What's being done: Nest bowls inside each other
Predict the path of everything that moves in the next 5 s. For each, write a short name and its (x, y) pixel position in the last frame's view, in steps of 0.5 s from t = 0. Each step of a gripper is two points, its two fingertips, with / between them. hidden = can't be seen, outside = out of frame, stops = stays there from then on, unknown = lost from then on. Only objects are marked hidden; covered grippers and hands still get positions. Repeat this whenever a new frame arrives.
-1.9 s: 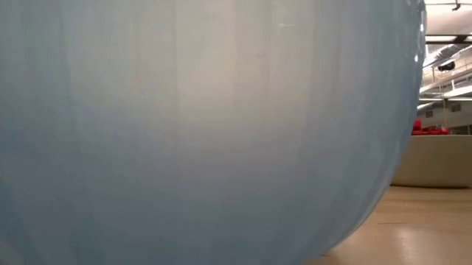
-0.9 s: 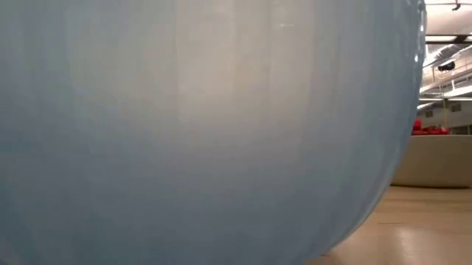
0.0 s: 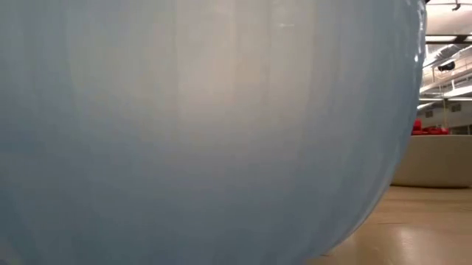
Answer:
white bowl: (432, 161) (432, 161) (432, 161) (432, 161) (432, 161) (432, 161) (432, 161) (432, 161) (429, 161) (423, 160) (415, 160)
black bowl: hidden hidden hidden hidden hidden hidden (427, 85) (436, 116) (429, 134) (422, 142) (413, 144)
black robot gripper: outside outside outside outside outside outside (398, 87)/(410, 87) (409, 121)/(421, 121) (412, 139)/(424, 139) (412, 146)/(424, 146) (403, 142)/(414, 142)

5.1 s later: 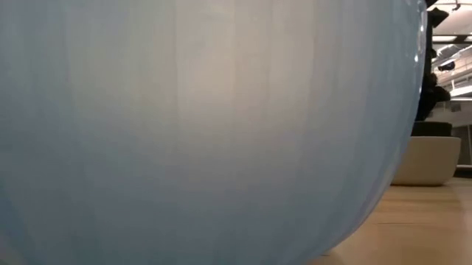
white bowl: (414, 160) (414, 160) (414, 160) (411, 160) (410, 160) (413, 126) hidden hidden hidden hidden (465, 118)
black bowl: (412, 144) (414, 144) (414, 144) (412, 142) (412, 142) (415, 109) hidden hidden hidden hidden (465, 86)
black robot gripper: (400, 141)/(412, 141) (409, 143)/(422, 143) (395, 145)/(417, 145) (391, 144)/(409, 144) (391, 144)/(406, 144) (392, 110)/(407, 110) outside outside outside outside (454, 82)/(468, 77)

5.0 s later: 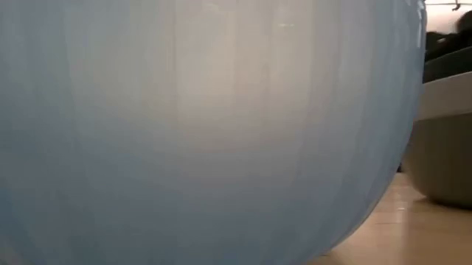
white bowl: (465, 118) (454, 99) (451, 117) (450, 124) (450, 119) stops
black bowl: (465, 86) (455, 71) (452, 85) (451, 94) (451, 86) stops
gray bowl: (463, 160) (450, 138) (444, 161) stops
black robot gripper: (454, 82)/(468, 77) (450, 69)/(466, 66) (444, 82)/(460, 79) (442, 90)/(458, 87) (438, 85)/(456, 83) (435, 85)/(454, 83) (435, 85)/(454, 83) (435, 85)/(454, 83) (435, 85)/(454, 83) (433, 85)/(453, 83) (425, 85)/(448, 83)

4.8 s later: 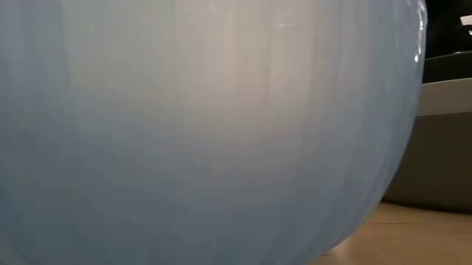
black robot gripper: (431, 85)/(451, 83) (417, 85)/(442, 83) (406, 87)/(432, 86) stops

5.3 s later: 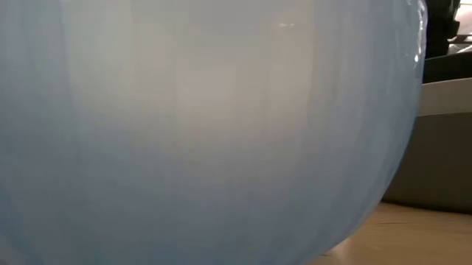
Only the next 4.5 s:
black robot gripper: (404, 85)/(431, 84) (402, 85)/(428, 84) (403, 85)/(430, 84) (396, 85)/(423, 83) (389, 82)/(416, 81) (387, 82)/(415, 80) stops

